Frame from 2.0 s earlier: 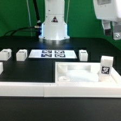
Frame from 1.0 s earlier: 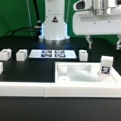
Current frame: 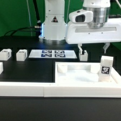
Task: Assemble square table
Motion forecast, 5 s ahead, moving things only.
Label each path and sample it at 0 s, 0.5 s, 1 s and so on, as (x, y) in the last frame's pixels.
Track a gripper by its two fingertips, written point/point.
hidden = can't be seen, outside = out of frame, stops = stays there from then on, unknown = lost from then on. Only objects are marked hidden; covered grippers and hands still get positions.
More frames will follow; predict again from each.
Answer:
white table leg: (83, 55) (83, 55) (83, 55) (83, 55) (83, 55) (82, 55) (82, 55) (78, 50) (75, 43) (74, 41) (73, 45)
gripper: (84, 54)/(101, 53) (80, 50)/(96, 51) (74, 50)/(89, 52) (74, 51)/(89, 53) (75, 53)/(90, 55) (79, 53)/(86, 55) (79, 53)/(85, 55) (68, 34)/(76, 34) (69, 37)/(77, 38) (68, 36)/(78, 36) (69, 39)/(79, 39)

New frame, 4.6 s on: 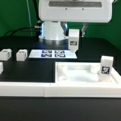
white table leg: (74, 40) (72, 46) (69, 44) (66, 49) (66, 56) (66, 61) (65, 65) (65, 67) (62, 67) stops
gripper: (69, 36)/(78, 36) (68, 39)/(78, 40) (64, 37)/(75, 37) (61, 42)/(72, 43) (62, 50)/(73, 51) (60, 54)/(71, 55) (61, 59)/(71, 60) (60, 60)/(71, 61) (54, 60)/(77, 63) (54, 60)/(77, 63) (40, 49)/(65, 52)

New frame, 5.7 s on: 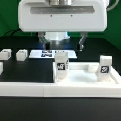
white table leg: (62, 67) (62, 67) (65, 67) (66, 67) (67, 67) (68, 67) stops
white square tabletop: (84, 74) (84, 74) (85, 74) (87, 74) stops
white table leg: (105, 68) (105, 68) (107, 68) (108, 69) (109, 69) (109, 69) (109, 69) (109, 69) (109, 69) (109, 69) (108, 68)
gripper: (49, 50)/(75, 50) (55, 59)/(80, 60) (60, 60)/(74, 60) (60, 60)/(70, 61) (62, 59)/(65, 62) (67, 59)/(67, 62) (64, 58)/(77, 64) (61, 59)/(80, 63) (59, 61)/(83, 62) (64, 61)/(77, 62) (66, 61)/(74, 63)

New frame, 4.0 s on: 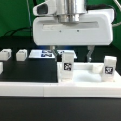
white table leg: (68, 67) (68, 67) (68, 67) (67, 67) (67, 67) (67, 67) (66, 67) (65, 67) (67, 67) (69, 68) (68, 68)
white table leg: (109, 69) (109, 69) (108, 68) (108, 68) (108, 68) (108, 68) (107, 68) (107, 68) (108, 69) (109, 69) (109, 69)
gripper: (59, 61)/(83, 62) (64, 61)/(77, 62) (66, 61)/(74, 63) (69, 61)/(69, 64) (64, 60)/(74, 64) (58, 62)/(79, 63) (53, 65)/(77, 64) (59, 64)/(70, 64) (62, 64)/(70, 66) (70, 65)/(71, 69) (63, 62)/(71, 67)

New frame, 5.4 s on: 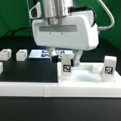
white table leg: (67, 68) (68, 68) (69, 68) (71, 68) (69, 68) stops
gripper: (56, 62)/(73, 66) (56, 66)/(81, 67) (61, 66)/(74, 67) (64, 64)/(70, 67) (67, 64)/(64, 67) (65, 63)/(72, 71) (59, 64)/(76, 70) (58, 66)/(77, 68) (63, 66)/(71, 68) (67, 65)/(67, 69) (70, 65)/(64, 70)

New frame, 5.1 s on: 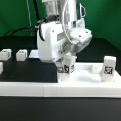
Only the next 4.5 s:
gripper: (70, 65)/(63, 71) (66, 65)/(72, 72) (59, 65)/(77, 69) (60, 67)/(76, 69) (62, 67)/(68, 69) (65, 65)/(64, 69) (66, 64)/(62, 69) (69, 63)/(59, 71) (79, 51)/(71, 59) (81, 50)/(73, 58)

